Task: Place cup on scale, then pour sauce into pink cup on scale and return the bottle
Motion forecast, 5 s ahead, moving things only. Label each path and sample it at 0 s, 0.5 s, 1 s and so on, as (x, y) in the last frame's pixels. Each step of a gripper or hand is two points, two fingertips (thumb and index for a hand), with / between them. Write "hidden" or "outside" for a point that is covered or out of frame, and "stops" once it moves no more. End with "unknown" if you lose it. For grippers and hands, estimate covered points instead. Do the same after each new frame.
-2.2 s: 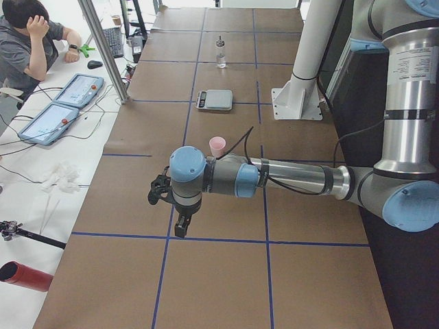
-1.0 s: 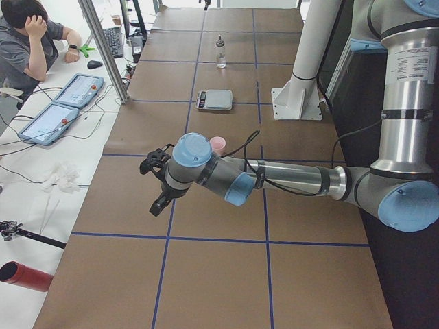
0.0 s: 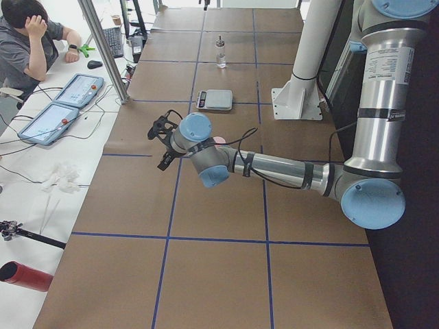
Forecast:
pink cup: (217, 147) (217, 147) (217, 147) (217, 147) (216, 144) (215, 141) (214, 133) (212, 110) (212, 94) stops
left gripper: (160, 170)/(164, 166) (178, 165)/(181, 160) (196, 160)/(198, 154) (214, 154)/(216, 147) (215, 151)/(216, 144) (215, 147)/(217, 141) (215, 138)/(216, 133) (213, 113)/(215, 108) (212, 96)/(214, 91) (214, 94)/(215, 90) (216, 93)/(217, 89)
hand on the left: (27, 25)/(29, 17) (27, 25)/(29, 17) (27, 25)/(28, 17) (27, 25)/(28, 17) (27, 25)/(29, 17) (27, 25)/(29, 18) (27, 25)/(30, 18) (27, 25)/(30, 18) (29, 26)/(32, 19) (35, 28)/(38, 21) (42, 30)/(44, 24)
hand on the right: (65, 58)/(68, 62) (64, 58)/(67, 61) (63, 58)/(66, 61) (62, 58)/(65, 61) (63, 58)/(65, 61) (64, 58)/(66, 61) (64, 57)/(67, 60) (63, 55)/(66, 58) (61, 51)/(63, 53) (58, 43)/(57, 42) (55, 34)/(52, 31)

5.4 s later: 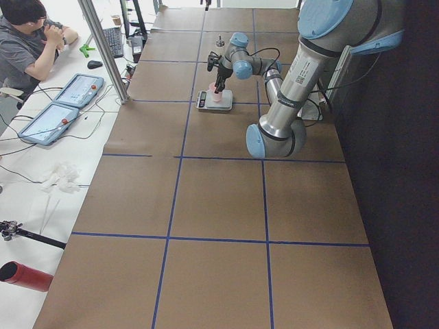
left gripper: (217, 93)/(218, 88) (197, 111)/(198, 106) (178, 130)/(178, 124) (160, 175)/(161, 169) (164, 226)/(167, 221) (191, 253)/(193, 248) (191, 251)/(193, 246) (191, 249)/(193, 244) stops
right gripper: (206, 11)/(207, 9) (207, 13)/(209, 11) (209, 15)/(210, 13) (216, 25)/(217, 22) (227, 38)/(226, 34) (233, 47)/(232, 41) (232, 51)/(231, 45) (230, 55)/(229, 49) (228, 60)/(227, 52) (226, 59)/(224, 52) (223, 59)/(222, 52)
hand on the left: (46, 31)/(48, 25) (45, 32)/(47, 27) (44, 34)/(46, 28) (45, 35)/(47, 29) (47, 36)/(49, 30) (47, 36)/(50, 30) (50, 35)/(53, 30) (52, 35)/(56, 30) (54, 35)/(59, 30) (54, 36)/(61, 32) (55, 36)/(63, 34)
hand on the right: (52, 28)/(47, 23) (53, 38)/(50, 37) (53, 48)/(53, 50) (55, 52)/(57, 56) (56, 51)/(59, 55) (56, 51)/(59, 55) (58, 50)/(61, 54) (60, 50)/(63, 54) stops

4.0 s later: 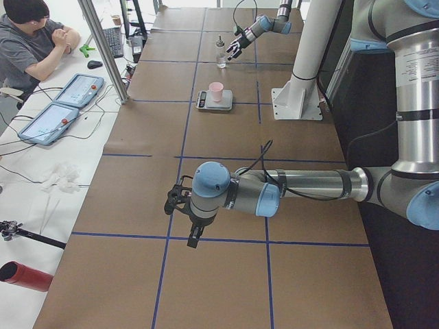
clear glass sauce bottle: (221, 53) (221, 53) (221, 53) (221, 53) (220, 53) (219, 52) (217, 51) (214, 50) (212, 53) (210, 56) (208, 59)
right gripper: (228, 60)/(227, 52) (226, 59)/(225, 52) (223, 59)/(222, 52) (221, 59)/(220, 51) (219, 58)/(218, 52) (217, 58)/(216, 52) (214, 57)/(214, 51) (210, 56)/(210, 50) (209, 59)/(209, 51) (207, 62)/(207, 53) (206, 65)/(205, 54)
hand on the left: (54, 35)/(59, 29) (54, 36)/(61, 32) (55, 36)/(63, 34) (55, 37)/(65, 36) (55, 37)/(65, 36) (55, 37)/(66, 37) (56, 37)/(67, 37) stops

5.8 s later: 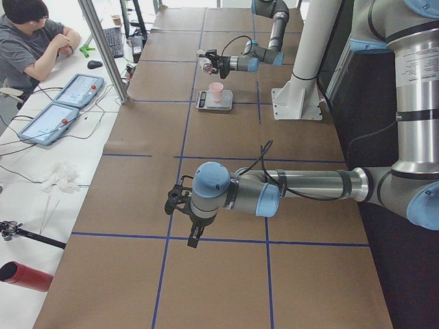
clear glass sauce bottle: (205, 63) (206, 63) (207, 63) (207, 63) (207, 63) (207, 63) (207, 62) (206, 62) (206, 61) (211, 62) (214, 58)
right gripper: (204, 69)/(200, 56) (205, 69)/(201, 55) (206, 69)/(201, 55) (206, 69)/(202, 55) (206, 69)/(202, 55) (206, 69)/(202, 55) (206, 69)/(202, 55) (204, 68)/(202, 56) (205, 67)/(203, 57) (208, 67)/(208, 57) (211, 64)/(210, 55)

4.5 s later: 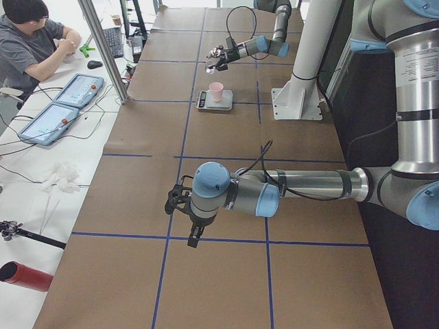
clear glass sauce bottle: (211, 62) (214, 58) (217, 54) (218, 52) (219, 52) (220, 51) (221, 52) (221, 53) stops
right gripper: (209, 67)/(208, 57) (211, 64)/(211, 55) (213, 60)/(213, 54) (214, 58)/(215, 52) (215, 57)/(216, 52) (216, 57)/(217, 51) (217, 58)/(217, 52) (217, 59)/(218, 53) stops

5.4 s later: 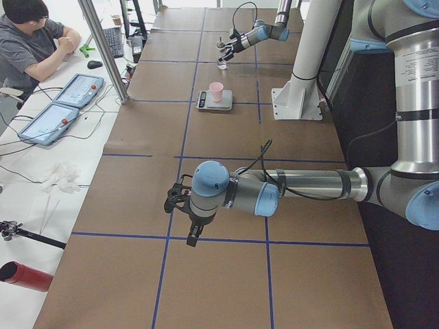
right gripper: (221, 61)/(220, 51) (226, 62)/(226, 53) (232, 62)/(231, 54) (238, 62)/(236, 54) (234, 59)/(232, 51) (218, 54)/(217, 43) (205, 40)/(203, 28) (203, 22)/(201, 14) (208, 14)/(209, 11) outside outside

